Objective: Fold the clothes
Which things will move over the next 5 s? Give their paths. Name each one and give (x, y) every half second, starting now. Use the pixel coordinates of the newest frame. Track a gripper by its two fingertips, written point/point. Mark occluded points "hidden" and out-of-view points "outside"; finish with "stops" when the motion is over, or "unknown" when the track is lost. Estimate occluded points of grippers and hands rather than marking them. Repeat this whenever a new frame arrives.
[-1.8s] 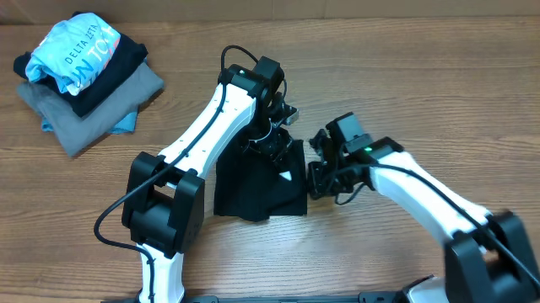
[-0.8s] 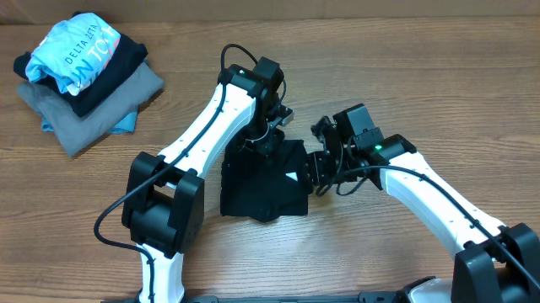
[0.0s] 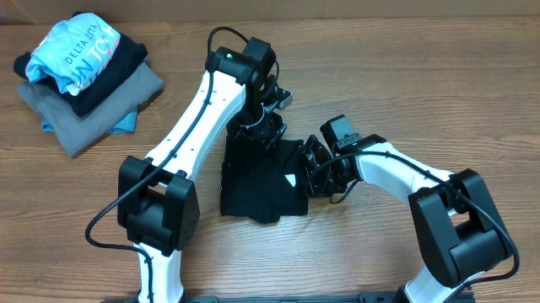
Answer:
folded black garment: (264, 178) (273, 179) (274, 179) (274, 179) (280, 177) (307, 165) (330, 154) (332, 157) (335, 165) (340, 167) (344, 165)
robot's left gripper: (252, 137)/(275, 148) (253, 141)/(272, 150) (233, 126)/(254, 136) (220, 130)/(238, 138) (227, 130)/(243, 138) (229, 127)/(247, 137) (271, 133)/(282, 143) (245, 122)/(259, 128) (241, 123)/(259, 131) (265, 123)/(283, 136) (298, 153)/(306, 164)
robot's right gripper: (299, 194)/(299, 194) (316, 198)/(317, 198) (318, 166)/(329, 167) (280, 170)/(300, 167) (294, 180)/(294, 180) (331, 154)/(331, 154) (351, 158)/(351, 158) (309, 141)/(310, 141) (307, 181)/(307, 181) (335, 183)/(339, 183) (343, 187)/(353, 191)

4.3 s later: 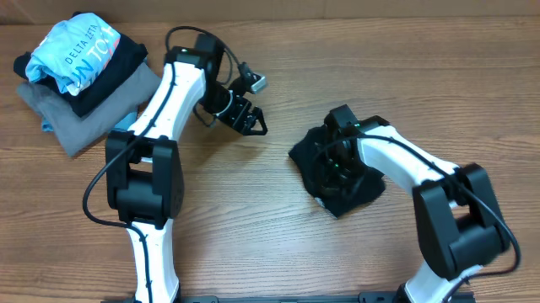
folded black garment: (337, 168) (342, 166) (346, 166) (347, 167) (348, 167) (347, 168) (346, 167) (361, 180) (366, 184) stops
robot's left gripper: (248, 122)/(267, 132) (289, 135)/(302, 149) (292, 163)/(298, 170) (290, 169)/(295, 176) (290, 165)/(295, 170) (294, 139)/(304, 150) (310, 159)/(310, 159) (297, 146)/(307, 152) (293, 134)/(317, 143) (309, 166)/(336, 171) (325, 175)/(351, 181)
robot's right gripper: (327, 195)/(327, 195) (339, 181)/(348, 183) (351, 190)/(361, 195) (349, 209)/(351, 210) (362, 222)/(363, 222) (364, 203)/(367, 205) (354, 187)/(355, 188) (370, 205)/(370, 205) (379, 182)/(381, 184) (369, 191)/(369, 191) (367, 192)/(367, 192)

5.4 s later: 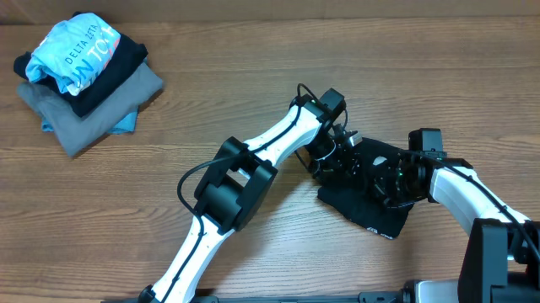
folded black garment: (368, 184) (368, 186) (310, 122) (156, 10) (86, 3) (74, 25) (66, 32) (69, 36) (73, 40) (76, 44) (72, 45)
robot's left gripper: (341, 185)/(363, 185) (346, 188)/(348, 188) (304, 120)/(306, 120) outside outside (56, 38)/(66, 29) (12, 74)/(18, 59) outside (86, 93)/(87, 92) (74, 91)/(86, 82) (47, 62)/(92, 58)
robot's right gripper: (367, 192)/(367, 192) (366, 194)/(366, 194) (379, 177)/(379, 177) (381, 174)/(381, 174) (381, 178)/(381, 178) (381, 188)/(381, 188) (381, 186)/(381, 186) (381, 187)/(381, 187) (381, 193)/(381, 193) (381, 189)/(381, 189) (388, 147)/(388, 147)

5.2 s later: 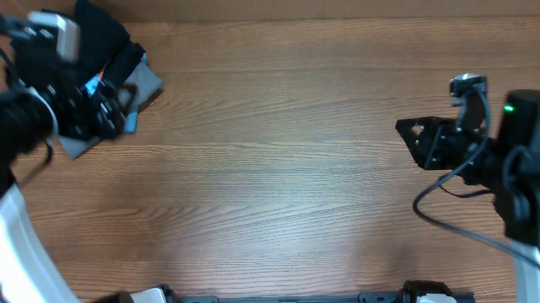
robot's left gripper: (82, 87)/(140, 98) (92, 145)/(161, 162) (90, 146)/(159, 160) (90, 146)/(159, 160) (89, 146)/(158, 160) (89, 146)/(158, 160) (89, 146)/(158, 160) (89, 146)/(158, 160) (92, 145)/(161, 160) (112, 106)/(174, 122) (138, 163)/(192, 178)
robot's right gripper: (399, 124)/(407, 124) (395, 146)/(441, 135) (393, 149)/(436, 143) (404, 160)/(461, 130) (371, 192)/(416, 165) (360, 197)/(400, 175) (365, 184)/(406, 168) stops

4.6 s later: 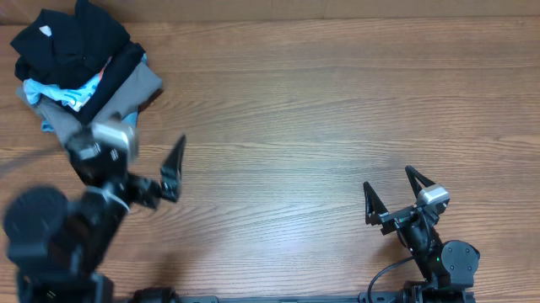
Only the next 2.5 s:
robot's left gripper: (118, 118)/(179, 135) (140, 168)/(193, 181) (155, 171)/(201, 181) stops

